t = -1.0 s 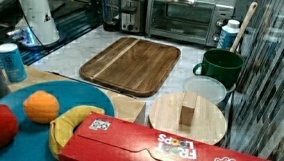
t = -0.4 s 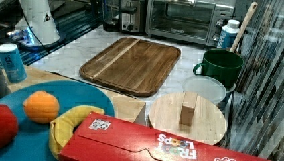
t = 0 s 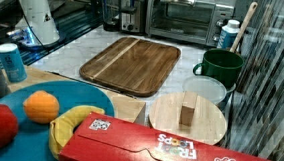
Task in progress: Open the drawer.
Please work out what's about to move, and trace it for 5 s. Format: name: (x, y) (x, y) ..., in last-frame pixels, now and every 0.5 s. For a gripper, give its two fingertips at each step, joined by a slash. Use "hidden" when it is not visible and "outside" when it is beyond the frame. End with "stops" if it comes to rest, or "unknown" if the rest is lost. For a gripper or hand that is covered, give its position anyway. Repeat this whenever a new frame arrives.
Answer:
wooden drawer with black handle: (67, 109) (67, 109) (67, 109) (67, 109) (67, 109) (67, 109) (67, 109) (67, 109) (67, 109) (73, 103) (84, 93)
black robot gripper: outside outside outside (91, 59)/(111, 51) (96, 69)/(114, 60) (100, 79)/(117, 69) (98, 86)/(115, 77) (85, 90)/(103, 83) (81, 90)/(102, 83) (89, 84)/(108, 77) (104, 74)/(119, 69)

